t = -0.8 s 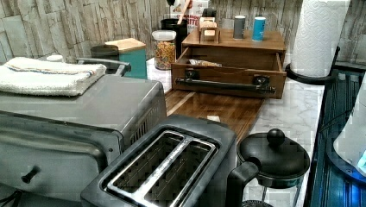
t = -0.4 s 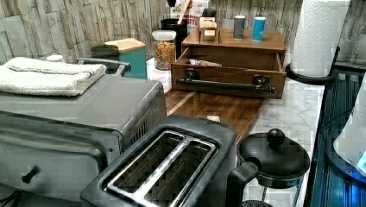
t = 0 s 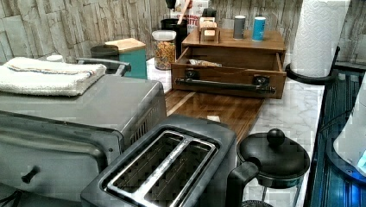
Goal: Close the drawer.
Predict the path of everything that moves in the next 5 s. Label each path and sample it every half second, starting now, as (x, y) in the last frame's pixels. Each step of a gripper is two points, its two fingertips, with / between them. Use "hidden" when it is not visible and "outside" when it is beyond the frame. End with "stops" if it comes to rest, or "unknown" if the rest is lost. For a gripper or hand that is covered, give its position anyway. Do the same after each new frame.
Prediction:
wooden drawer with metal handle: (229, 73) (229, 73) (229, 73) (229, 73) (229, 73) (229, 71) (230, 68) (231, 66) (231, 63) stops
black robot gripper: (171, 9)/(173, 6) (168, 33)/(170, 30) (164, 58)/(166, 55) (200, 102)/(201, 98) (219, 116)/(220, 112) (221, 106)/(221, 102) (223, 96)/(223, 92) (224, 86)/(225, 82) (225, 79)/(226, 76) (225, 74)/(226, 71) (225, 73)/(226, 70)

